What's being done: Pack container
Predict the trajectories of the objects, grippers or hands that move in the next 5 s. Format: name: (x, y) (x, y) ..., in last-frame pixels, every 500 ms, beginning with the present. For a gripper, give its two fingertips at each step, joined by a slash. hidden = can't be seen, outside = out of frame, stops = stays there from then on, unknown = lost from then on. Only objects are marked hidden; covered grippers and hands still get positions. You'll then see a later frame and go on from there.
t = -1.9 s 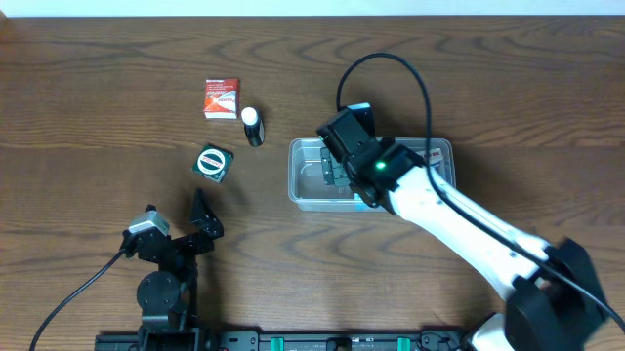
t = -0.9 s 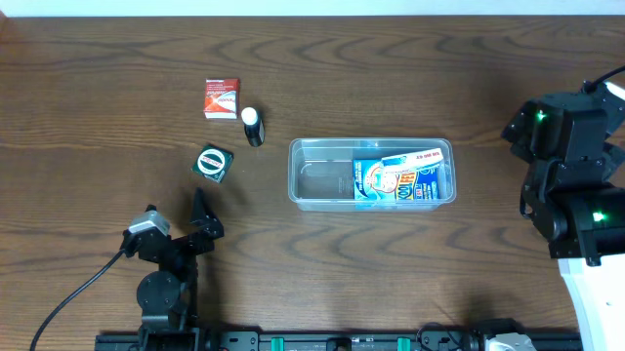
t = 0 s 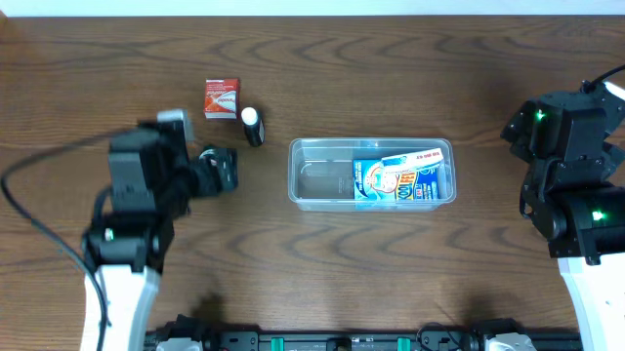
robot's left gripper: (187, 155)/(237, 153) (169, 69)/(224, 75) (185, 69)/(233, 72) (193, 81)/(238, 81) (198, 86)/(242, 86) (200, 94)/(242, 95) (202, 97)/(243, 98) (206, 101)/(242, 102) (209, 104)/(239, 105) (202, 95)/(234, 96) (184, 59)/(224, 60)

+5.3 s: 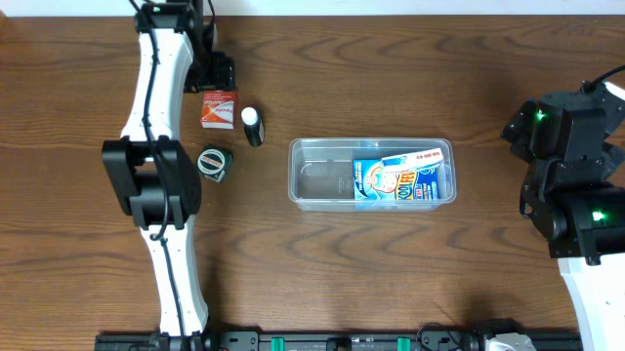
red and white medicine box: (219, 108) (219, 108) (219, 108) (220, 108) (222, 108) (217, 98) (210, 86) (255, 96) (320, 126) (346, 151) (344, 169)
robot's left gripper: (196, 87)/(233, 88) (204, 106)/(238, 106) (208, 113)/(240, 113) (210, 112)/(242, 113) (215, 115)/(242, 116) (215, 118)/(241, 118) (200, 86)/(230, 87) (250, 99)/(281, 104) (326, 131)/(358, 138) (333, 162)/(364, 164) (334, 178)/(363, 178)

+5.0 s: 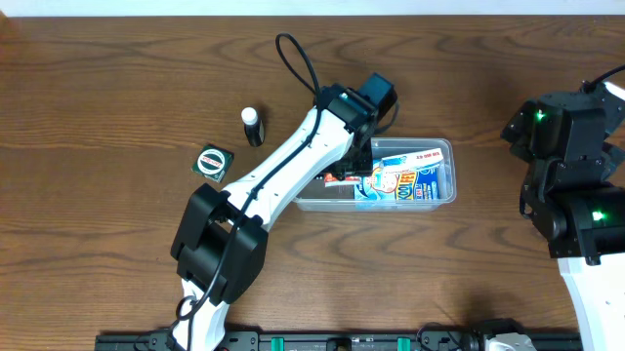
red and white medicine box: (344, 169) (338, 179) (336, 177) (335, 179) (334, 180) stops
robot's left gripper: (334, 178)/(363, 178) (330, 189)/(357, 189) (328, 185)/(355, 184) (328, 187)/(355, 187) (325, 192)/(351, 192) (325, 191)/(351, 191) (326, 189)/(352, 190) (328, 189)/(354, 190) (325, 189)/(357, 190) (324, 189)/(358, 190) (325, 178)/(362, 181)

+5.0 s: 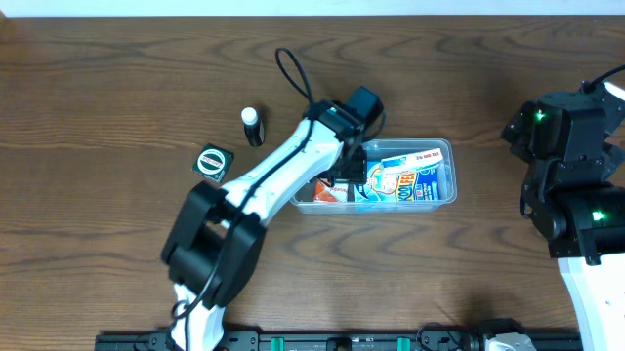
small green box with white circle: (213, 163) (213, 163) (213, 163) (213, 163) (213, 163) (213, 163) (213, 163) (213, 163) (213, 163) (217, 159) (227, 150)
robot's left gripper: (325, 178)/(362, 181) (289, 157)/(334, 159) (182, 140)/(234, 144) (191, 143)/(235, 154) (199, 151)/(238, 163) (185, 154)/(225, 164) (191, 158)/(229, 170) (198, 156)/(234, 170) (207, 154)/(239, 168) (206, 159)/(229, 168) (205, 165)/(229, 170)

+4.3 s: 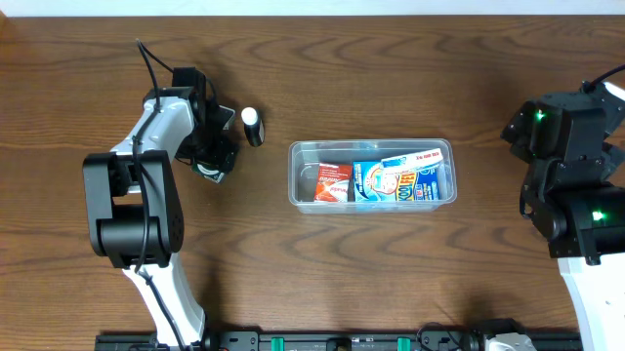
small green box with white circle: (213, 163) (223, 153) (233, 144) (243, 135) hidden (338, 167) (338, 173) stops
robot's left gripper: (203, 156)/(233, 168) (205, 160)/(229, 167) (195, 151)/(222, 152) (236, 126)/(267, 125) (321, 143)/(352, 148) (331, 165)/(360, 170) (336, 173)/(364, 177) (333, 176)/(360, 179) (332, 173)/(363, 177) (327, 174)/(364, 180) (321, 142)/(364, 149)

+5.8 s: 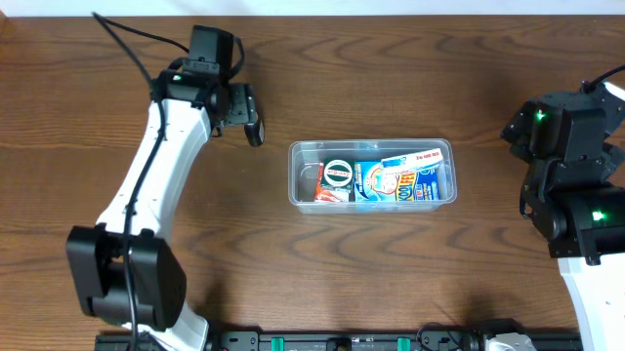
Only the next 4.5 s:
dark bottle with white cap: (253, 127) (253, 127) (253, 127) (253, 127) (253, 127) (250, 128) (249, 136) (266, 133) (283, 143) (298, 156)
robot's left gripper: (208, 111)/(250, 109) (213, 75)/(256, 73) (225, 105)/(263, 104) (233, 109)/(266, 108) (240, 122)/(264, 121) (247, 122)/(259, 122) (248, 132)/(260, 131) (264, 126)/(278, 127) (301, 143)/(315, 145) (305, 159)/(319, 159)

